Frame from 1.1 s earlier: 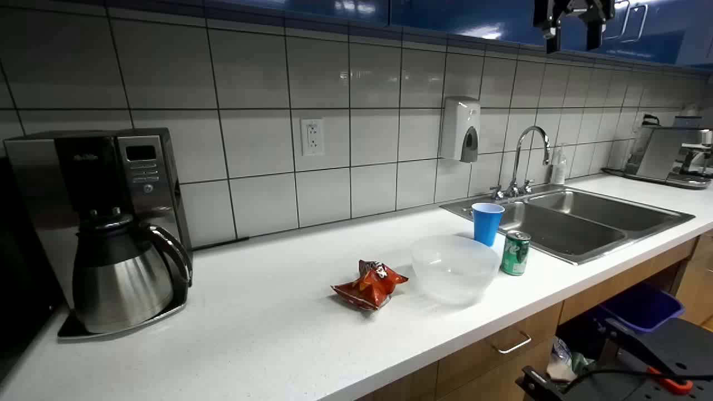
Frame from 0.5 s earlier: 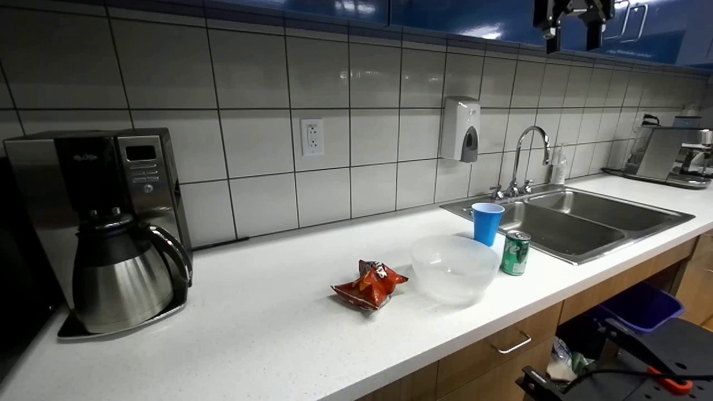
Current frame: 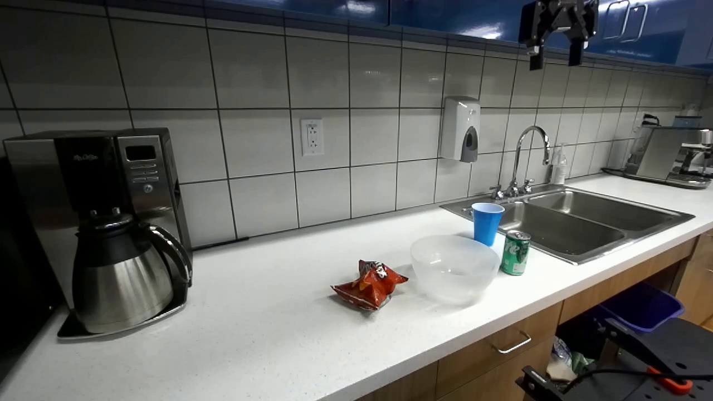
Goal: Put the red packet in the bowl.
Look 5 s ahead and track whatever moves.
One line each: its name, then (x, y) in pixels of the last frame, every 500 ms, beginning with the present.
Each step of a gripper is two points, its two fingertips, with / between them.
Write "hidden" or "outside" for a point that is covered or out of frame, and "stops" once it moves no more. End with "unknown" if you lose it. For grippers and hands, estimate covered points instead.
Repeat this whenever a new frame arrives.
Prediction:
gripper: (573, 66)/(539, 70) (550, 96)/(513, 102) (517, 129)/(478, 132) (494, 154)/(454, 157) (476, 180)/(433, 182) (461, 210)/(417, 211) (438, 235)/(395, 235) (415, 249)/(374, 248) (399, 258)/(360, 257) (394, 265)/(355, 265) (392, 271)/(353, 272)

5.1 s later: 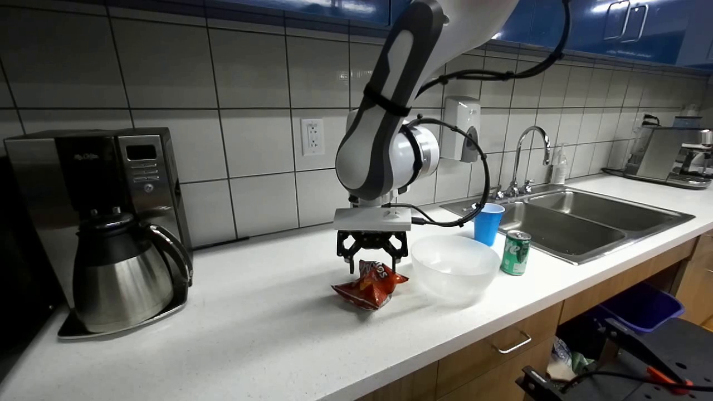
red chip packet: (371, 286) (371, 286) (370, 283) (368, 258) (378, 237) (403, 229) (426, 236) (436, 248) (438, 256) stops
gripper: (392, 271)/(354, 272) (380, 275)/(363, 276) (372, 274)/(372, 274) (368, 249)/(367, 249) (375, 224)/(374, 224) (403, 218)/(403, 218) (434, 226)/(434, 226) (441, 242)/(441, 242) (446, 257)/(445, 257) (457, 256)/(434, 256) (459, 238)/(421, 238)

